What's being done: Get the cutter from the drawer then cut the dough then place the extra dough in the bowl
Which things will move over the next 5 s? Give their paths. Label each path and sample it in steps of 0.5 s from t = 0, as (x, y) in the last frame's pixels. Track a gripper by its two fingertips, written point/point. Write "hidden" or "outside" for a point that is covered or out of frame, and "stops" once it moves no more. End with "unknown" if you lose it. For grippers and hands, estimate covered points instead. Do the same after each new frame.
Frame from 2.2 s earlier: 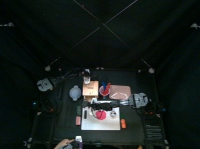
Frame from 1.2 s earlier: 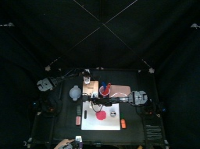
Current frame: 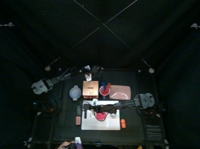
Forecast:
left gripper: (93, 79)/(92, 78) (96, 88)/(96, 87) (99, 97)/(99, 96) (101, 101)/(101, 100) (99, 101)/(99, 100) (99, 101)/(99, 100) (97, 100)/(97, 99) (94, 99)/(93, 99) (91, 99)/(91, 98) stops
right gripper: (94, 107)/(94, 106) (105, 108)/(105, 106) (112, 112)/(113, 106) (113, 115)/(114, 109) (113, 116)/(113, 112) (112, 115)/(113, 113) (109, 114)/(109, 112) (103, 114)/(104, 112) (101, 114)/(101, 112) stops

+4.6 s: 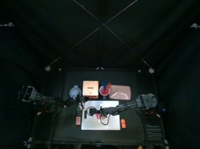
left gripper: (91, 99)/(91, 98) (91, 99)/(91, 98) (91, 99)/(91, 98) (92, 100)/(92, 99) (94, 103)/(94, 101) (97, 106)/(96, 104) (98, 111)/(99, 108) (97, 114)/(98, 111) (98, 115)/(98, 112) (99, 115)/(99, 113) (99, 115)/(100, 113)
right gripper: (101, 114)/(102, 113) (101, 115)/(101, 113) (101, 116)/(101, 112) (99, 116)/(100, 109) (101, 115)/(101, 109) (104, 115)/(104, 110) (106, 114)/(105, 110) (105, 112)/(105, 108) (104, 115)/(104, 111) (103, 116)/(103, 112) (103, 116)/(103, 112)

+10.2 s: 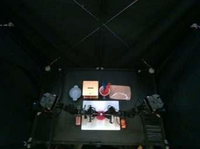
right gripper: (102, 115)/(102, 114) (102, 115)/(102, 114) (102, 115)/(102, 114) (102, 115)/(102, 114) (102, 115)/(102, 114) (102, 115)/(102, 114) (102, 116)/(102, 114) (102, 116)/(102, 114) (102, 117)/(102, 113) (101, 120)/(102, 113) (100, 121)/(102, 114)

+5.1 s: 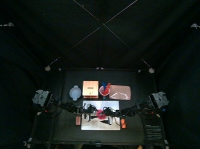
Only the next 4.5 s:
left gripper: (98, 117)/(97, 111) (98, 117)/(97, 111) (98, 115)/(98, 111) (98, 114)/(98, 111) stops
right gripper: (100, 121)/(102, 114) (101, 116)/(102, 109) (101, 116)/(102, 110) (101, 116)/(102, 111) (101, 116)/(102, 111) (101, 116)/(102, 111) (101, 116)/(102, 112) stops

